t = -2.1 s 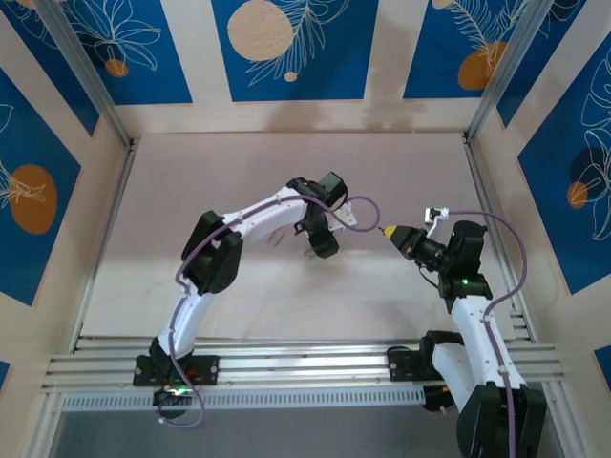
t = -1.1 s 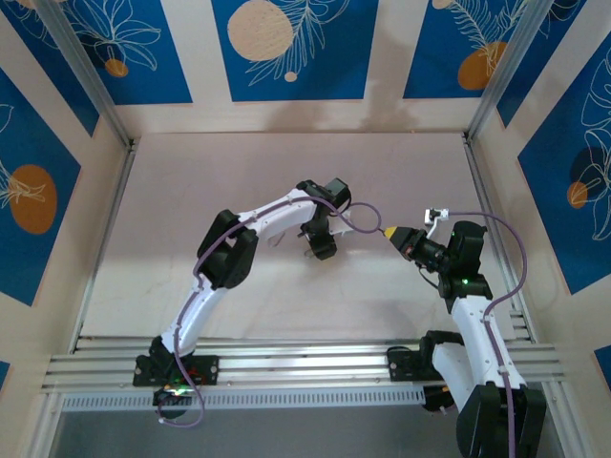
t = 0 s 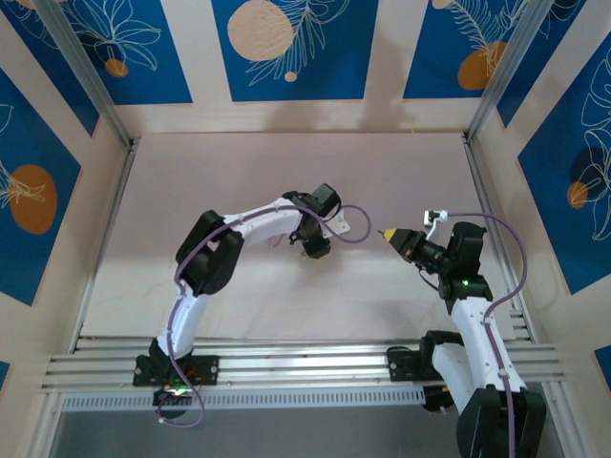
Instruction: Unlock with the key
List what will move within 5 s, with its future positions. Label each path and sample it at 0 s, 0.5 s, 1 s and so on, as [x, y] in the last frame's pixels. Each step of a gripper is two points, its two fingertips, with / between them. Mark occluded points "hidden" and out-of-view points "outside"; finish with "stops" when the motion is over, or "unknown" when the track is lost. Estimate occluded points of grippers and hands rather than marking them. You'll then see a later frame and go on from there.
small silver key: [383, 233] [377, 238] [367, 240] [356, 242] [346, 244] [344, 245] [342, 247] [341, 247] stops
robot's right gripper: [387, 233]/[387, 233] [380, 238]/[380, 238] [367, 242]/[367, 242] [353, 243]/[353, 243] [348, 244]/[349, 244] [343, 247]/[344, 247] [342, 247]/[343, 247] stops

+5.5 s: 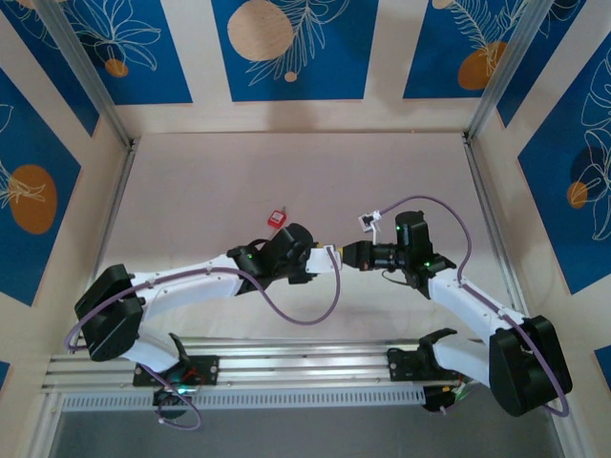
brass padlock: hidden hidden hidden hidden hidden [328, 243] [328, 239] [322, 234] stops
small silver key: [337, 252] [335, 253] [334, 251] [333, 249] [334, 246] [341, 243] [342, 237] [336, 232] [336, 235] stops
robot's left gripper: [321, 253]/[322, 261] [319, 257]/[320, 265] [321, 257]/[322, 264] [320, 254]/[321, 260] [323, 249]/[323, 256] [334, 245]/[335, 251] [334, 238]/[335, 244] [325, 230]/[326, 235] [326, 233]/[327, 238] stops
robot's right gripper: [335, 254]/[335, 254] [333, 256]/[333, 256] [331, 255]/[331, 255] [330, 253]/[330, 253] [331, 248]/[333, 248] [345, 236]/[351, 238] [353, 233]/[359, 236] [355, 233]/[361, 236] [350, 233]/[356, 235] [348, 229]/[354, 230] [337, 234]/[343, 234]

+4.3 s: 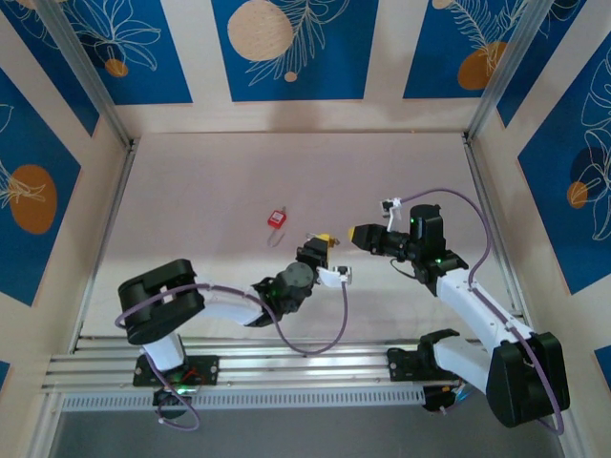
brass padlock: [320, 239] [319, 237] [319, 236] [319, 237] [319, 236] [322, 234] [323, 232] [323, 230] [323, 227] [326, 227] [328, 230]
robot's left gripper: [327, 239]/[327, 243] [325, 238]/[325, 241] [326, 237]/[326, 240] [326, 240]/[325, 243] [326, 238]/[326, 242] [328, 236]/[328, 239] [331, 234]/[332, 237] [331, 233]/[331, 236] [331, 230]/[331, 233] [336, 230]/[336, 233] [337, 232]/[337, 235]
robot's right gripper: [349, 232]/[355, 233] [339, 230]/[345, 230] [338, 237]/[342, 237] [337, 239]/[340, 239] [337, 237]/[338, 237] [337, 233]/[339, 234] [340, 235]/[344, 236] [342, 234]/[342, 235] [341, 232]/[342, 232] [344, 232]/[349, 235] [345, 237]/[352, 237]

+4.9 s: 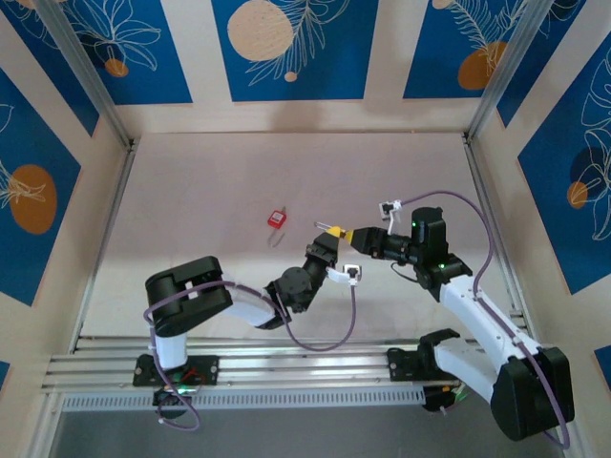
brass padlock: [328, 229] [327, 232] [325, 235] [323, 237] [322, 237] [322, 236] [327, 232] [331, 230] [327, 237] stops
small silver key: [346, 236] [344, 238] [342, 241] [341, 243] [339, 243] [340, 243] [343, 240] [346, 238] [343, 245] stops
robot's left gripper: [337, 231]/[337, 234] [336, 235]/[336, 238] [334, 239]/[334, 243] [332, 238]/[333, 241] [331, 239]/[331, 243] [330, 237]/[331, 246] [328, 231]/[330, 249] [286, 217]/[291, 229] [306, 222]/[309, 240] [319, 235]/[318, 238] [319, 222]/[320, 246]
robot's right gripper: [346, 236]/[353, 237] [344, 237]/[351, 233] [338, 240]/[345, 236] [335, 243]/[340, 241] [333, 244]/[335, 243] [332, 245]/[334, 244] [336, 241]/[337, 240] [340, 239]/[341, 238] [337, 244]/[338, 243] [335, 250]/[336, 249] [336, 249]/[337, 248]

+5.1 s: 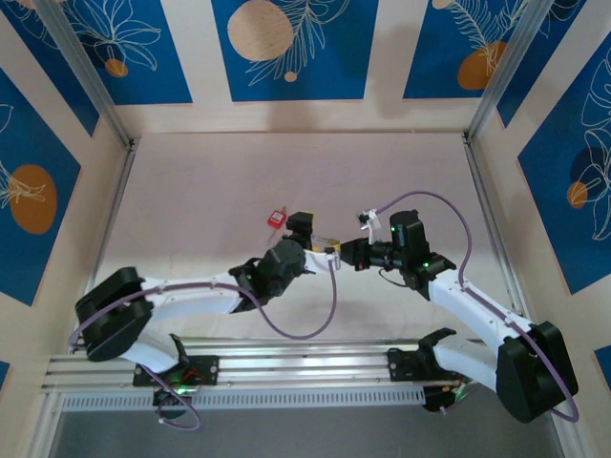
brass padlock: [326, 241] [325, 239] [320, 246] [314, 252] [309, 257] [307, 264] stops
small silver key: [342, 247] [339, 245] [331, 250] [326, 256] [321, 264] [320, 269] stops
robot's left gripper: [313, 217]/[317, 246] [268, 204]/[289, 232] [263, 207]/[287, 233] [263, 209]/[287, 233] [263, 209]/[286, 233] [266, 211]/[288, 235] [267, 212]/[290, 237] [269, 214]/[291, 238] [271, 216]/[293, 241] [251, 217]/[284, 242] [219, 228]/[258, 247]
robot's right gripper: [336, 249]/[337, 248] [335, 247]/[336, 246] [328, 252]/[329, 252] [323, 257]/[324, 257] [320, 267]/[321, 266] [317, 270]/[318, 270] [316, 269]/[317, 269] [313, 266]/[318, 268] [318, 264]/[328, 270] [334, 243]/[362, 251] [331, 218]/[366, 207]

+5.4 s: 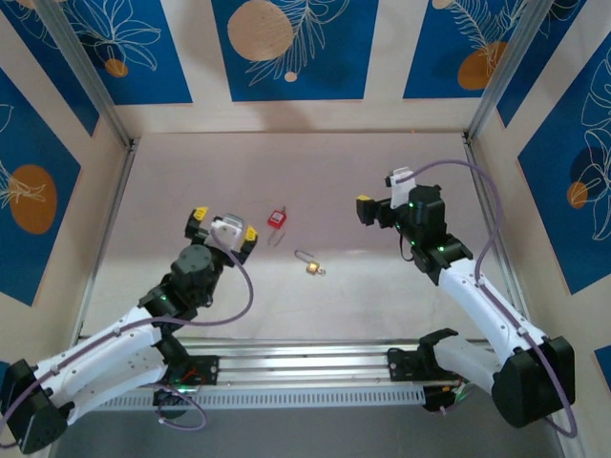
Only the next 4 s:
robot's left gripper: [209, 210]/[246, 226] [177, 221]/[214, 227] [185, 225]/[219, 229] [182, 218]/[216, 220] stops
robot's right gripper: [362, 198]/[397, 188] [374, 208]/[406, 198] [378, 219]/[408, 210] [375, 222]/[404, 214] [382, 210]/[411, 205] stops

